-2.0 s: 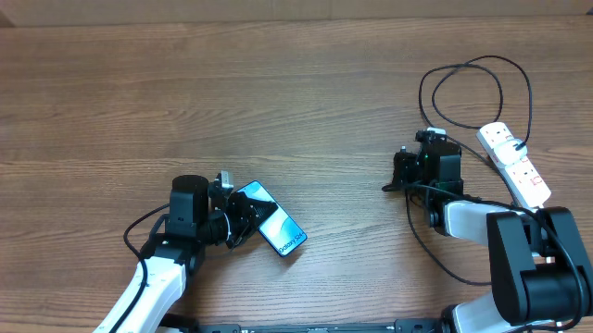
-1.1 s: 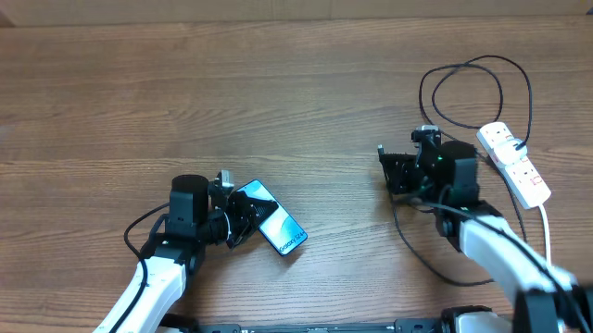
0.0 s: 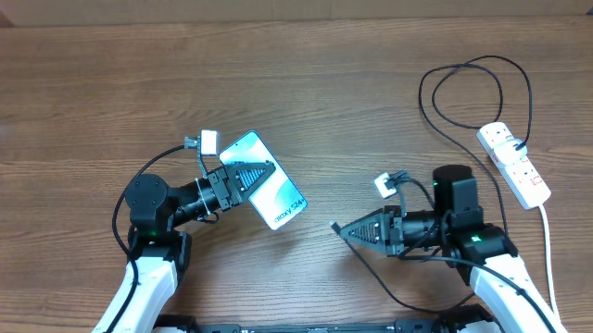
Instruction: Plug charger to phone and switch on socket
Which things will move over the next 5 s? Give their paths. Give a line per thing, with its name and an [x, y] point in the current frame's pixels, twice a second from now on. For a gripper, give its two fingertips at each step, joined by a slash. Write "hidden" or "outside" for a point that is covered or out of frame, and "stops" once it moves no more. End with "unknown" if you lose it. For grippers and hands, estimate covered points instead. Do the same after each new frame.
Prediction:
black charger cable plug: [337, 228] [317, 235] [308, 226] [302, 221] [300, 220] stops
robot's right gripper: [341, 233]/[341, 233] [324, 234]/[324, 234] [310, 233]/[310, 233] [310, 223]/[310, 223] [305, 226]/[305, 226] [305, 221]/[305, 221] [306, 227]/[306, 227] stops

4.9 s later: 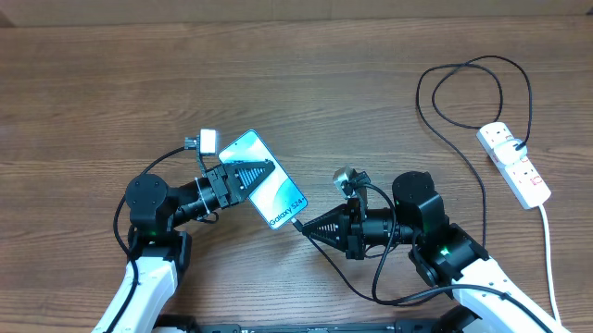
robot's right gripper: [304, 229]/[304, 229] [304, 228]/[304, 228] [304, 227]/[304, 227] [303, 222]/[303, 222] [303, 223]/[304, 220] [313, 224]/[319, 217] [310, 241]/[319, 228] [299, 250]/[308, 235] [294, 247]/[300, 238] [295, 243]/[296, 241] [295, 242]/[295, 242]

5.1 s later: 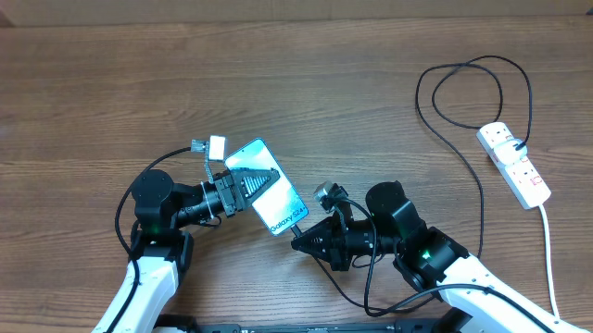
blue-screen Galaxy phone: [267, 187] [270, 186] [273, 188] [277, 190] [280, 191] [282, 202] [282, 202] [283, 149] [296, 177] [299, 177] [296, 183]
black charger cable plug: [296, 231] [297, 231] [298, 234] [298, 238] [298, 239] [299, 248] [301, 245] [299, 195] [287, 220] [295, 219] [296, 226]
robot's left gripper: [276, 175]/[276, 175] [281, 176]/[281, 176] [286, 178]/[286, 178] [291, 182]/[291, 182] [294, 185]/[294, 185] [293, 193]/[293, 193] [287, 206]/[287, 206] [282, 130]/[282, 130] [301, 171]/[301, 171] [305, 166]/[305, 166] [300, 177]/[300, 177]
robot's right gripper: [294, 242]/[294, 242] [294, 241]/[294, 241] [293, 243]/[294, 243] [293, 247]/[293, 247] [294, 249]/[294, 249] [293, 259]/[299, 248] [336, 189]/[361, 182] [374, 173]/[393, 169] [385, 199]/[409, 186] [387, 210]/[415, 209] [390, 210]/[420, 211]

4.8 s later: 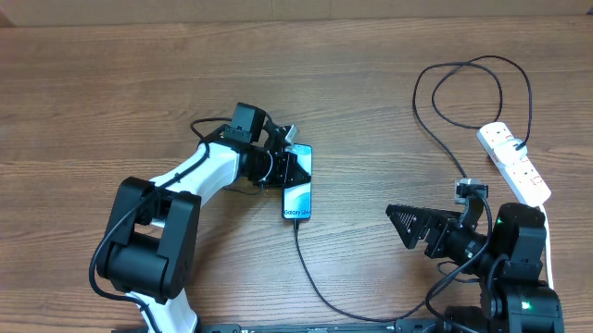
blue-screen Galaxy phone: [296, 182] [295, 185] [291, 186] [286, 186] [281, 186] [282, 186] [284, 186] stops
black charger cable plug: [296, 225] [295, 228] [291, 228] [286, 227] stops
robot's left gripper: [301, 175]/[302, 175] [299, 179]/[299, 179] [293, 181]/[293, 181] [285, 178]/[288, 178] [275, 176]/[283, 176] [275, 176]/[284, 176] [274, 177]/[291, 175] [271, 176]/[299, 173] [267, 173]/[302, 170] [256, 167]/[293, 165] [223, 166]/[263, 161]

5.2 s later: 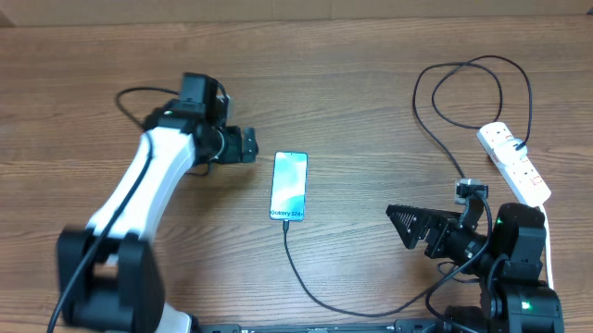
robot's left gripper: [208, 151]/[250, 146] [175, 142]/[229, 140] [124, 211]/[190, 213] [107, 278]/[176, 282] outside [100, 280]/[162, 273] [143, 218]/[191, 207] [149, 202]/[191, 190] stops

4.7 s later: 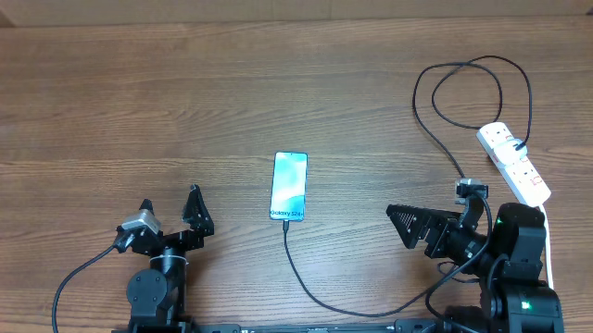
robot's left gripper: [147, 200]/[189, 188] [144, 200]/[190, 189] [147, 195]/[199, 193] stops
robot's right gripper: [390, 210]/[420, 211] [390, 210]/[420, 211] [390, 210]/[420, 211] [390, 210]/[420, 211] [392, 217]/[424, 212] [403, 203]/[440, 184] [408, 196]/[449, 183] [410, 194]/[454, 181] [411, 194]/[456, 181] stops

